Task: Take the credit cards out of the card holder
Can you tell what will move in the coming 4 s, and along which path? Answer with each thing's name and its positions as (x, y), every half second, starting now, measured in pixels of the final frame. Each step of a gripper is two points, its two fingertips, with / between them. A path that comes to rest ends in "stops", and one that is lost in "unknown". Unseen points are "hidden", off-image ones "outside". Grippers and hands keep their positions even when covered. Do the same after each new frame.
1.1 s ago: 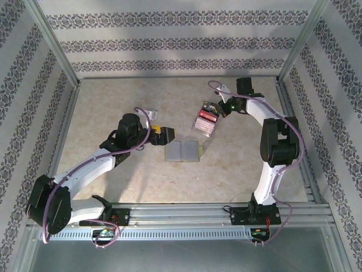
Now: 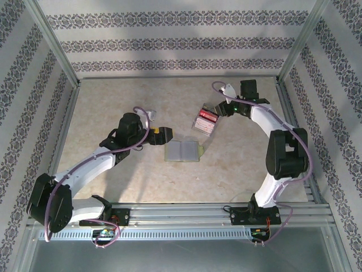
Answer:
robot's left gripper: (160, 129)/(174, 132) (149, 135)/(166, 135) (121, 133)/(142, 134) (101, 131)/(122, 130) (106, 128)/(126, 129) (116, 126)/(133, 130) (111, 125)/(130, 127) stops
robot's right gripper: (217, 107)/(222, 104) (220, 118)/(235, 112) (231, 128)/(251, 125) (243, 134)/(264, 136) (243, 132)/(264, 134) (243, 129)/(264, 130) (239, 129)/(258, 129) (237, 124)/(257, 125) (237, 122)/(256, 123)

